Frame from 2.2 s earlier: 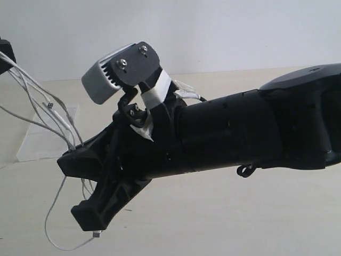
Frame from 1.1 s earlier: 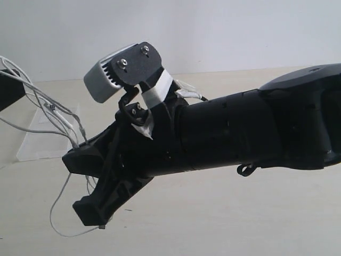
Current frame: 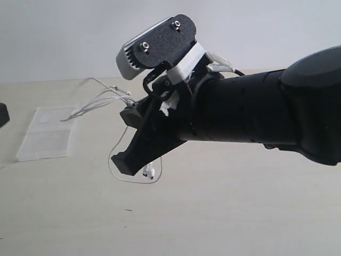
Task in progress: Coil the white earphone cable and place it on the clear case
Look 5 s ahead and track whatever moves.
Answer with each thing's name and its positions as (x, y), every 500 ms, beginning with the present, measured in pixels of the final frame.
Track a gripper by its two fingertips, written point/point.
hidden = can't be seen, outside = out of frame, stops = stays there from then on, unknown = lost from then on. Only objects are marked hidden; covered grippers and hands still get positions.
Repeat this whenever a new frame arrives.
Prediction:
white earphone cable: (120, 125) (103, 133) (86, 141) (69, 144) (47, 125) (29, 105) (30, 98) (31, 103) (33, 115) (42, 125) (45, 126)
robot's left gripper: outside/(7, 112) outside/(0, 92) (8, 77)/(8, 77) outside stops
robot's right gripper: (124, 118)/(125, 118) (117, 134)/(118, 133) (77, 163)/(78, 162) (58, 114)/(59, 113) (34, 102)/(35, 101) (12, 76)/(13, 75) (26, 76)/(26, 75) (29, 88)/(29, 88) (31, 103)/(32, 103) (40, 117)/(41, 117) (45, 117)/(46, 117)

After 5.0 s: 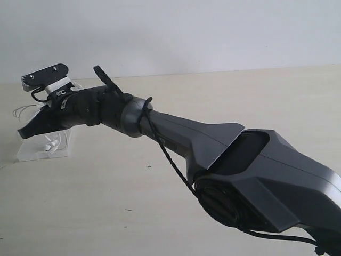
white earphone cable: (45, 126) (47, 128) (48, 129) (51, 129) (54, 128) (55, 128) stops
robot's right gripper: (45, 117)/(46, 117) (49, 124)/(50, 124) (43, 128)/(56, 120) (42, 142)/(66, 128) (37, 141)/(69, 122) (50, 143)/(83, 119) (60, 141)/(92, 116) (84, 138)/(113, 117) (89, 112)/(91, 112) (25, 87)/(26, 87) (23, 71)/(24, 71)

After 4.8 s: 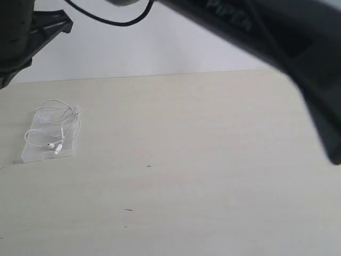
robot's right gripper: outside (96, 91)/(97, 91) (254, 141)/(255, 141) outside outside stops

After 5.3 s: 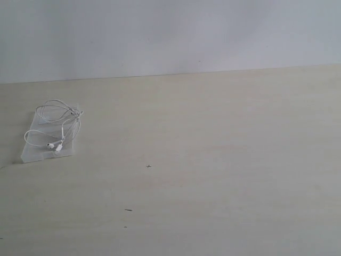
robot's right gripper: outside outside outside outside outside (336, 26)/(337, 26) outside outside outside outside outside

